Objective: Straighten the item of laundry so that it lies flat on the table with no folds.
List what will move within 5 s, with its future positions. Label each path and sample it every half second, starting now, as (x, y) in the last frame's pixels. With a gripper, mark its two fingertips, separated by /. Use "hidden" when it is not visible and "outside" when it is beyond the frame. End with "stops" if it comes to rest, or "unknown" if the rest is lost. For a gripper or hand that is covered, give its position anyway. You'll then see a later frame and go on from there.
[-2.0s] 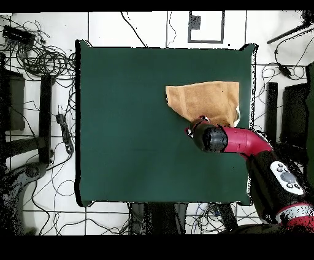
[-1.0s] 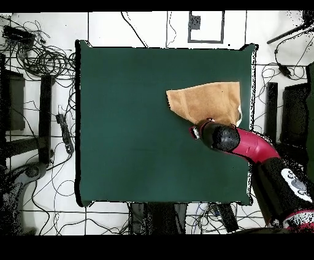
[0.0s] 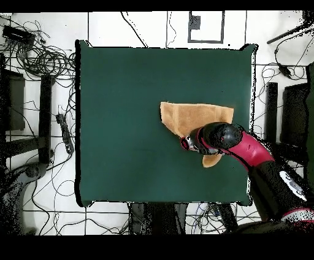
tan towel: (198, 127) (191, 132) (184, 138) (180, 142) (180, 143) (180, 143) (180, 143) (180, 143) (181, 141) (187, 133) (192, 129)
gripper: (184, 142)/(184, 142) (174, 146)/(174, 146) (168, 149)/(168, 149) (168, 151)/(168, 151) (169, 151)/(169, 151) (169, 148)/(169, 148) (169, 148)/(169, 148) (169, 148)/(169, 148) (174, 143)/(174, 143) (182, 133)/(186, 130) (184, 128)/(191, 123)

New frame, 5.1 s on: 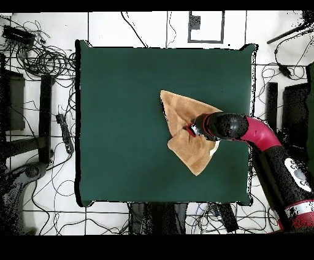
tan towel: (193, 129) (197, 126) (203, 122) stops
gripper: (185, 127)/(191, 122) (191, 123)/(197, 118) (212, 112)/(220, 105) (213, 119)/(222, 113) (209, 124)/(219, 119) (207, 132)/(218, 128) (214, 134)/(225, 135) (224, 136)/(235, 140) (234, 135)/(245, 140) (238, 138)/(247, 143) (230, 133)/(236, 142)

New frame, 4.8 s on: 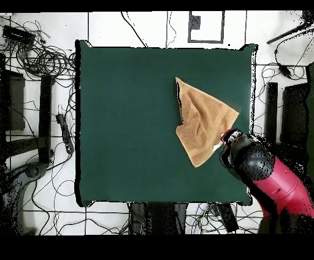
gripper: (235, 135)/(243, 143) (223, 130)/(226, 140) (226, 138)/(227, 148) (220, 144)/(221, 154) (204, 145)/(205, 155) (193, 145)/(194, 155) (190, 142)/(191, 152) (183, 140)/(186, 149) (180, 141)/(182, 149) (186, 143)/(188, 151) (193, 140)/(195, 149)

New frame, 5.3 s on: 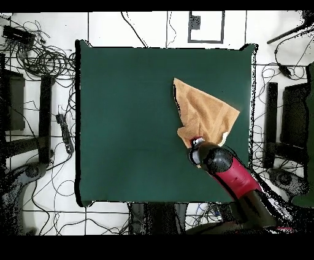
gripper: (195, 143)/(197, 151) (203, 150)/(203, 150) (211, 150)/(211, 150) (212, 149)/(212, 149) (209, 144)/(212, 153) (209, 143)/(210, 152) (198, 141)/(200, 150) (184, 136)/(187, 145) (182, 130)/(185, 138) (192, 126)/(195, 134) (198, 129)/(201, 138)

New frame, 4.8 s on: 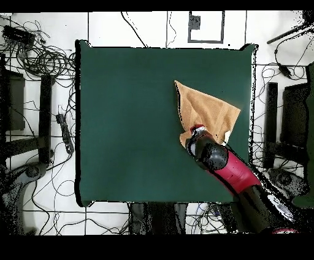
tan towel: (205, 123) (205, 124) (205, 124) (205, 124) (207, 124) (208, 124) (207, 124) (203, 123) (200, 124) (200, 124) (197, 125)
gripper: (198, 128)/(201, 136) (197, 130)/(200, 138) (198, 132)/(201, 138) (200, 135)/(200, 135) (202, 134)/(202, 134) (202, 134)/(202, 134) (201, 134)/(201, 134) (195, 133)/(195, 133) (189, 135)/(189, 135) (189, 134)/(189, 134) (186, 135)/(186, 135)

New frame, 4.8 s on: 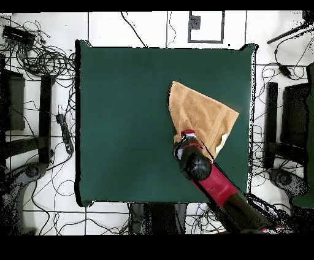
tan towel: (200, 124) (192, 126) (185, 128) (183, 131) (181, 134) (179, 136) stops
gripper: (188, 135)/(188, 135) (178, 135)/(178, 135) (168, 139)/(168, 139) (167, 142)/(167, 142) (165, 145)/(165, 145) (160, 148)/(160, 148) (159, 148)/(159, 148) (162, 147)/(162, 147) (161, 148)/(161, 148) (162, 149)/(162, 149) (167, 145)/(165, 153)

